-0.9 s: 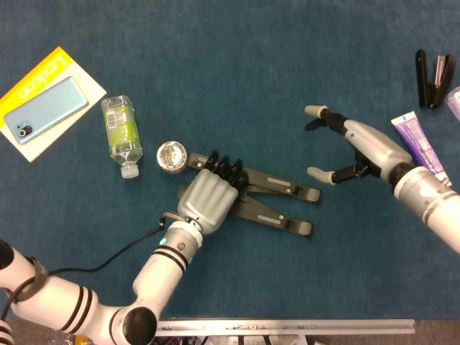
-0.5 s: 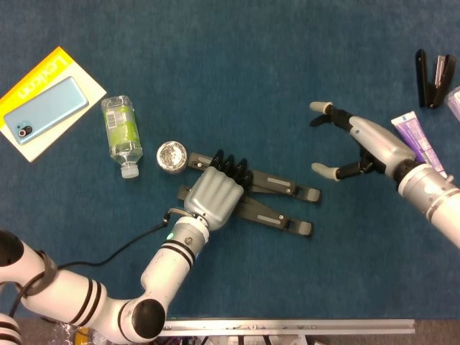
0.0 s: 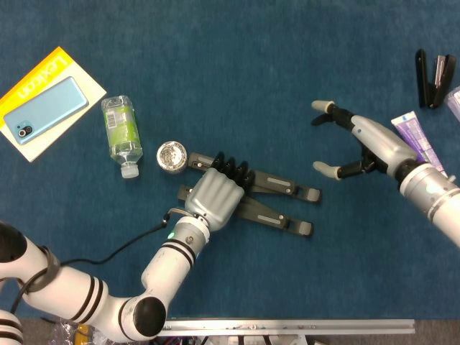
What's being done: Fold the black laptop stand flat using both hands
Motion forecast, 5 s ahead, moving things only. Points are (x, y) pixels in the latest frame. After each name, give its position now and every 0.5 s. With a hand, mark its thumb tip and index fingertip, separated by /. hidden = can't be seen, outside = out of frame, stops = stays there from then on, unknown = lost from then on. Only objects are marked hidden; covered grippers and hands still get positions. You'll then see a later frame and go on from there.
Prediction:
black folding laptop stand: (249, 194) (249, 194) (249, 194) (249, 195) (252, 195) (255, 196) (252, 202) (241, 224) stops
left robot hand: (231, 210)/(251, 179) (233, 211)/(254, 179) (235, 211)/(257, 179) (237, 211)/(260, 178) (239, 210)/(264, 175) (241, 209)/(269, 173) (241, 208)/(272, 172) (238, 206)/(272, 169) (236, 197)/(269, 153) (210, 167)/(235, 116) (130, 137)/(139, 79)
right robot hand: (314, 165)/(312, 104) (315, 164)/(313, 103) (315, 163)/(314, 102) (316, 161)/(315, 101) (315, 160)/(314, 101) (316, 159)/(315, 100) (316, 158)/(315, 98) (318, 157)/(319, 97) (333, 151)/(335, 88) (372, 142)/(382, 75) outside

